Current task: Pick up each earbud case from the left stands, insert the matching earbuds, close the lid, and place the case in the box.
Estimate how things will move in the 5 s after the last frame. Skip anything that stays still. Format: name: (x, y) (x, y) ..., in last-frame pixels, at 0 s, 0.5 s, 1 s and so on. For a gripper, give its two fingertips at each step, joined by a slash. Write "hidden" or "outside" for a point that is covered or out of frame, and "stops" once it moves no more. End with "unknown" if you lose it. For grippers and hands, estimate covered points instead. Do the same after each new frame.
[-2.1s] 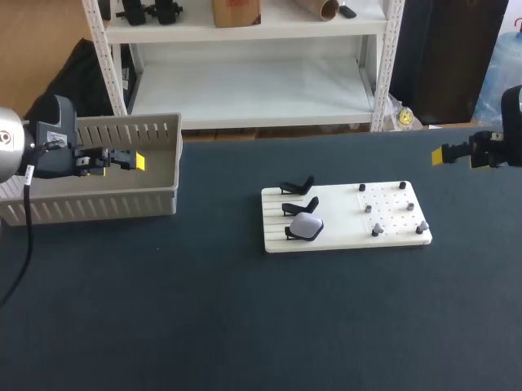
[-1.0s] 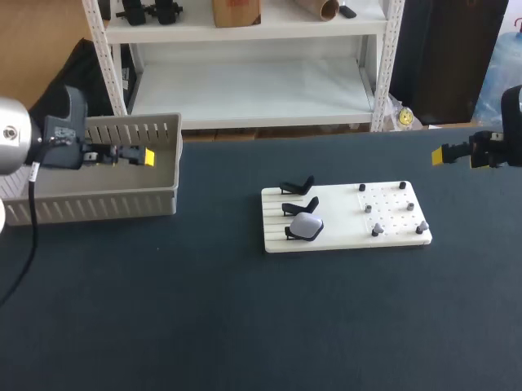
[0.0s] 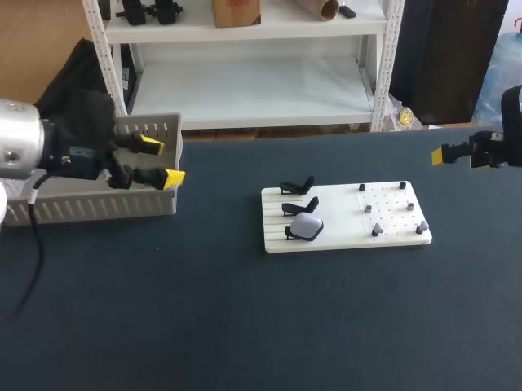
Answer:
robot's left gripper: (162, 150)/(181, 177) (210, 162)/(217, 194) (250, 184)/(255, 220) (275, 190)/(282, 226) (278, 199)/(286, 234) (282, 206)/(291, 238) (290, 213)/(296, 235) (297, 215)/(303, 234) (302, 221)/(307, 236) (303, 225)/(306, 234) (304, 226)/(306, 235)

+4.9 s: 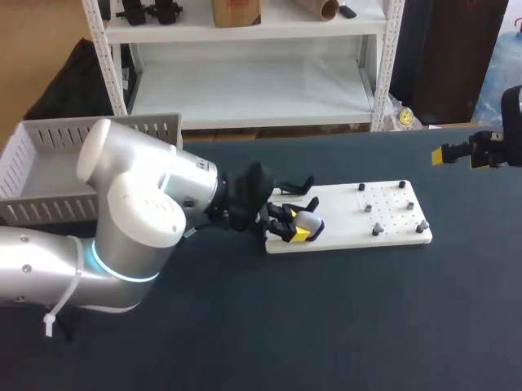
lavender earbud case: (307, 224) (305, 225) (303, 226) (301, 218) (301, 196) (314, 174) (338, 162) (355, 161) (362, 160) (359, 165) (356, 167)
robot's left gripper: (304, 226)/(306, 234) (302, 227)/(304, 235) (299, 228)/(301, 237) (300, 219)/(302, 228) (300, 198)/(302, 207) (310, 172)/(312, 182) (336, 160)/(338, 170) (356, 162)/(357, 172) (361, 160)/(362, 171) (360, 164)/(361, 175) (357, 167)/(358, 177)
robot's right gripper: (436, 160)/(471, 163) (436, 160)/(471, 163) (436, 160)/(471, 163) (436, 160)/(471, 163) (436, 160)/(471, 163) (420, 163)/(455, 163) (389, 180)/(425, 176) (371, 175)/(409, 172) (368, 173)/(408, 171) (369, 169)/(410, 166) (369, 171)/(410, 167)

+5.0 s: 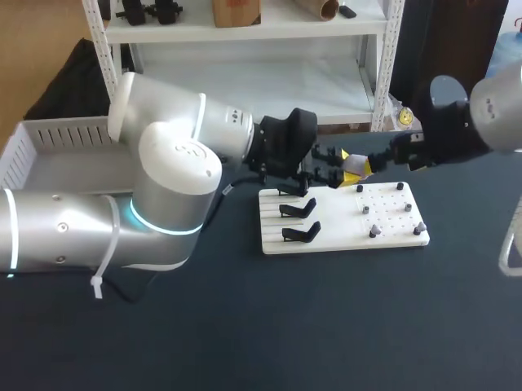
lavender earbud case: (356, 167) (361, 166) (352, 167) (336, 168) (334, 164) stops
robot's left gripper: (357, 167)/(358, 177) (364, 166)/(364, 177) (358, 174)/(359, 184) (338, 175)/(339, 184) (336, 166)/(338, 175) stops
robot's right gripper: (369, 171)/(410, 167) (372, 172)/(413, 169) (375, 167)/(416, 162) (406, 198)/(445, 183) (424, 222)/(465, 202) (423, 223)/(467, 201) (424, 229)/(469, 204) (419, 236)/(461, 214) (404, 231)/(450, 215) (415, 238)/(449, 223) (411, 242)/(448, 228)

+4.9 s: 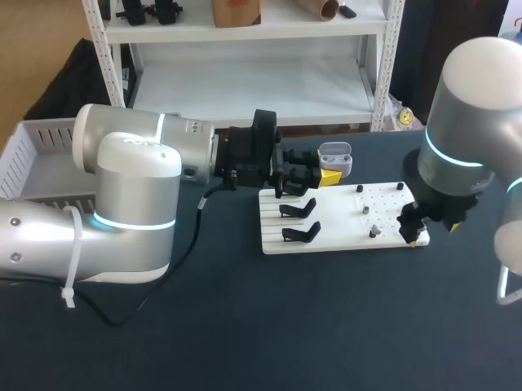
robot's right gripper: (414, 241)/(447, 228) (406, 239)/(445, 223) (406, 237)/(447, 221) (410, 238)/(450, 223) (419, 239)/(442, 230) (418, 240)/(439, 231) (415, 237)/(435, 230) (416, 236)/(435, 231) (415, 234)/(434, 229) (417, 236)/(435, 231) (417, 235)/(430, 232)

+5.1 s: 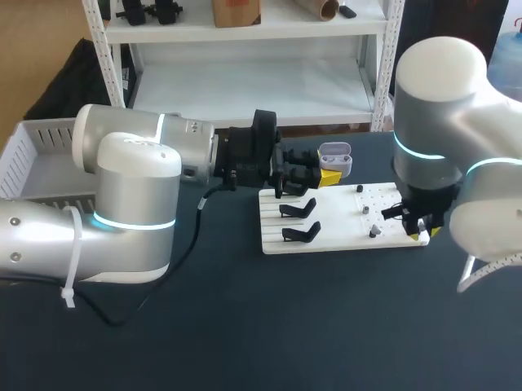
lavender earbud: (422, 226) (423, 225) (428, 213) (428, 213) (429, 212) (428, 211) (404, 201) (374, 173) (360, 160) (348, 155) (339, 152)
robot's right gripper: (418, 236)/(430, 233) (420, 234)/(429, 231) (424, 222)/(433, 219) (427, 224)/(437, 222) (426, 221)/(436, 218) (427, 221)/(437, 218) (400, 210)/(411, 212) (372, 181)/(383, 183) (363, 176)/(374, 178) (350, 154)/(360, 157) (338, 154)/(348, 156)

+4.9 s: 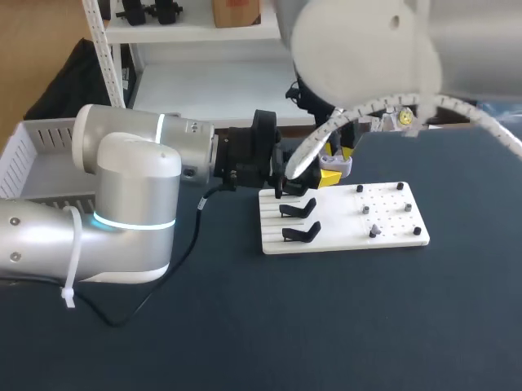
robot's right gripper: (339, 154)/(348, 157) (342, 155)/(352, 157) (344, 159)/(353, 162) (340, 158)/(349, 160) (341, 158)/(351, 160) (341, 161)/(351, 163) (341, 161)/(350, 163) (340, 160)/(350, 162) (337, 157)/(350, 160) (344, 139)/(362, 143) (350, 143)/(397, 159)

